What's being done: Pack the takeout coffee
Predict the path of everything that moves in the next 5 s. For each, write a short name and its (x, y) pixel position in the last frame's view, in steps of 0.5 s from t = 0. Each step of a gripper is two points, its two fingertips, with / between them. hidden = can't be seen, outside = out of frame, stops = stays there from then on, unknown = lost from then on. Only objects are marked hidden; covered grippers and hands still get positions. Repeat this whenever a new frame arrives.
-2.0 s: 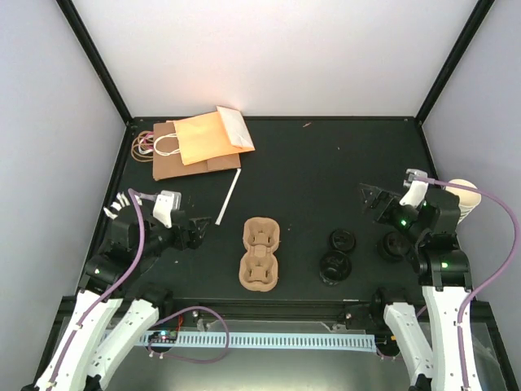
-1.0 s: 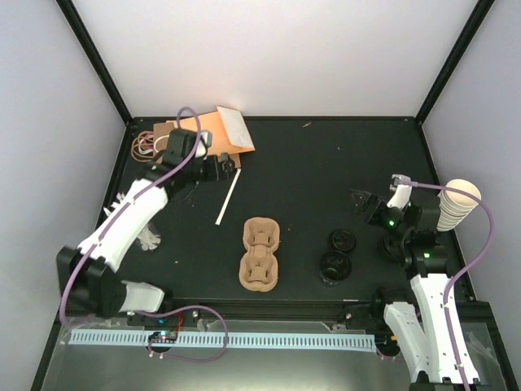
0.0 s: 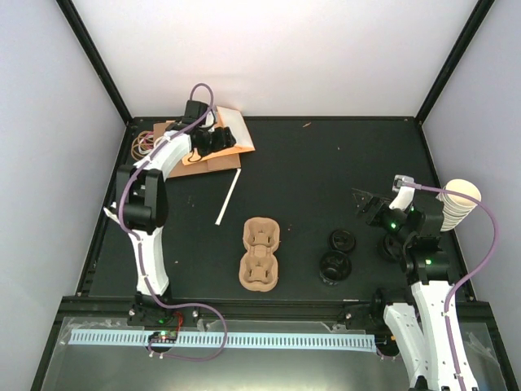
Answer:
orange paper bag: (213, 136) (214, 135) (214, 135) (214, 134) (209, 117) (211, 103) (227, 136) (240, 164) (246, 168) (251, 168) (256, 171)
robot's left gripper: (216, 149)/(235, 142) (224, 145)/(235, 140) (226, 143)/(234, 138) (234, 140)/(236, 139) (229, 131)/(229, 131) (226, 117)/(226, 117) (235, 160)/(235, 160) (258, 201)/(258, 202) (263, 204)/(264, 204) (269, 207)/(270, 207) (276, 212)/(276, 212)
robot's right gripper: (351, 190)/(375, 195) (351, 191)/(375, 195) (351, 190)/(375, 195) (351, 190)/(375, 196) (351, 189)/(375, 194) (350, 189)/(374, 194) (343, 193)/(366, 198) (328, 189)/(353, 194) (336, 169)/(363, 177) (305, 169)/(325, 175) (289, 169)/(303, 174)

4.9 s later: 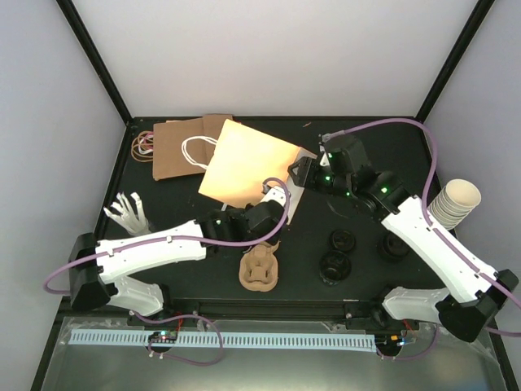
orange paper bag: (256, 171) (257, 167) (260, 170) (262, 174) (266, 181) (270, 189) (270, 192) stops
robot's left gripper: (275, 212)/(275, 213) (279, 211)/(279, 211) (279, 212)/(280, 212) (275, 210)/(286, 217) (244, 194)/(274, 208) (196, 188)/(219, 193) (196, 195)/(219, 203) (212, 194)/(227, 203) (221, 191)/(233, 198) (222, 186)/(232, 191) (223, 188)/(231, 193)
robot's right gripper: (289, 168)/(304, 173) (287, 175)/(299, 179) (291, 181)/(296, 183) (297, 183)/(297, 183) (307, 187)/(307, 187) (309, 188)/(309, 188) (308, 189)/(308, 189) stops

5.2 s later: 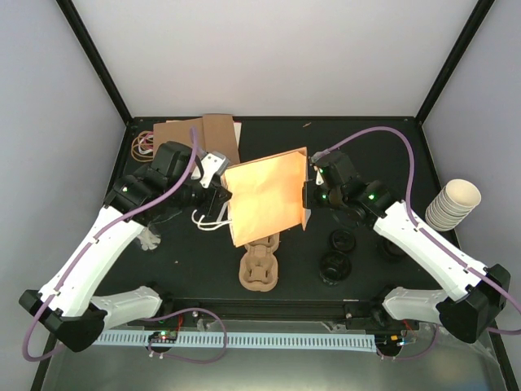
robot's left gripper: (226, 193)/(230, 195) (223, 199)/(230, 203) (216, 213)/(224, 218) (213, 215)/(222, 219) (212, 218)/(221, 221) (210, 217)/(217, 220) (208, 218)/(213, 219) (205, 220)/(205, 220) (201, 206)/(201, 206) (189, 197)/(189, 197) (184, 187)/(184, 187)

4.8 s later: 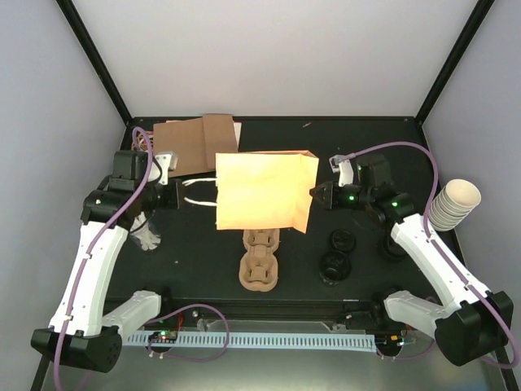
orange paper bag: (265, 191) (258, 193) (248, 197) (236, 200) (223, 201) (237, 193) (252, 187) (263, 192) (271, 195) (274, 195) (279, 190)
white wrapped straw: (228, 196) hidden hidden hidden (205, 200) stops
robot's left gripper: (186, 190)/(186, 190) (180, 184)/(180, 184) (179, 182)/(179, 182) (191, 183)/(191, 183) (208, 171)/(209, 171) (235, 160)/(236, 160) (249, 146)/(249, 146) (265, 153)/(266, 153) (271, 154)/(271, 154) (271, 154)/(271, 154) (261, 151)/(276, 157)
robot's right gripper: (311, 191)/(311, 191) (314, 190)/(314, 190) (317, 192)/(321, 192) (302, 196)/(312, 196) (304, 189)/(315, 189) (309, 184)/(321, 182) (313, 170)/(330, 165) (305, 170)/(325, 161) (278, 182)/(298, 164) (278, 182)/(286, 174) (289, 174)/(290, 174)

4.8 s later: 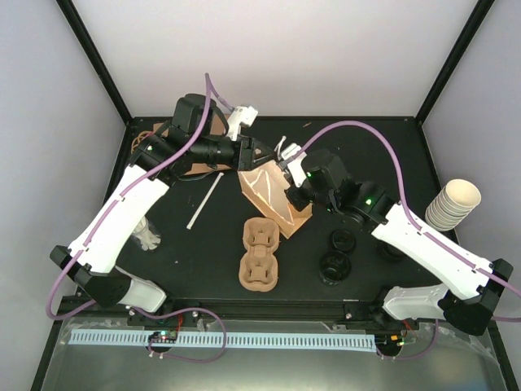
orange paper bag: (276, 195) (284, 179) (291, 178) (296, 181) (299, 188) stops
brown pulp cup carrier: (260, 254) (260, 254) (260, 254) (260, 254) (260, 254) (260, 254) (260, 254) (251, 248) (236, 235) (225, 226) (223, 224)
robot's left gripper: (267, 152)/(275, 155) (230, 150)/(252, 163) (207, 177)/(235, 188) (214, 226)/(241, 231) (229, 231)/(256, 235) (230, 237)/(258, 239) (241, 241)/(259, 241) (235, 238)/(247, 239) (210, 225)/(219, 224) (199, 207)/(218, 206) (197, 202)/(226, 202)
robot's right gripper: (286, 176)/(287, 176) (299, 162)/(300, 162) (312, 158)/(313, 158) (308, 162)/(313, 162) (312, 162)/(330, 159) (328, 170)/(348, 167) (333, 198)/(351, 195) (333, 197)/(350, 195) (333, 197)/(350, 194) (333, 196)/(350, 194) (331, 200)/(349, 197)

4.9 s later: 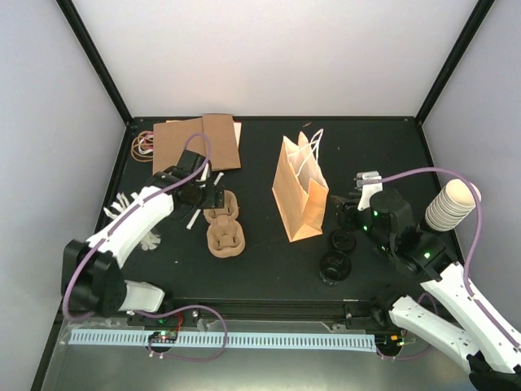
brown pulp cup carrier: (223, 224) (223, 224) (223, 224) (222, 224) (216, 225) (212, 225) stops
robot's left gripper: (194, 201)/(223, 200) (208, 223)/(237, 224) (221, 226)/(251, 231) (212, 231)/(241, 238) (192, 235)/(218, 238) (214, 227)/(229, 231) (223, 215)/(235, 220) (229, 211)/(237, 214) (227, 214)/(235, 217) (227, 216)/(232, 217) (226, 214)/(230, 216)
robot's right gripper: (332, 198)/(350, 195) (329, 214)/(346, 212) (328, 217)/(344, 215) (328, 216)/(344, 214) (325, 219)/(341, 217) (321, 225)/(336, 222) stops

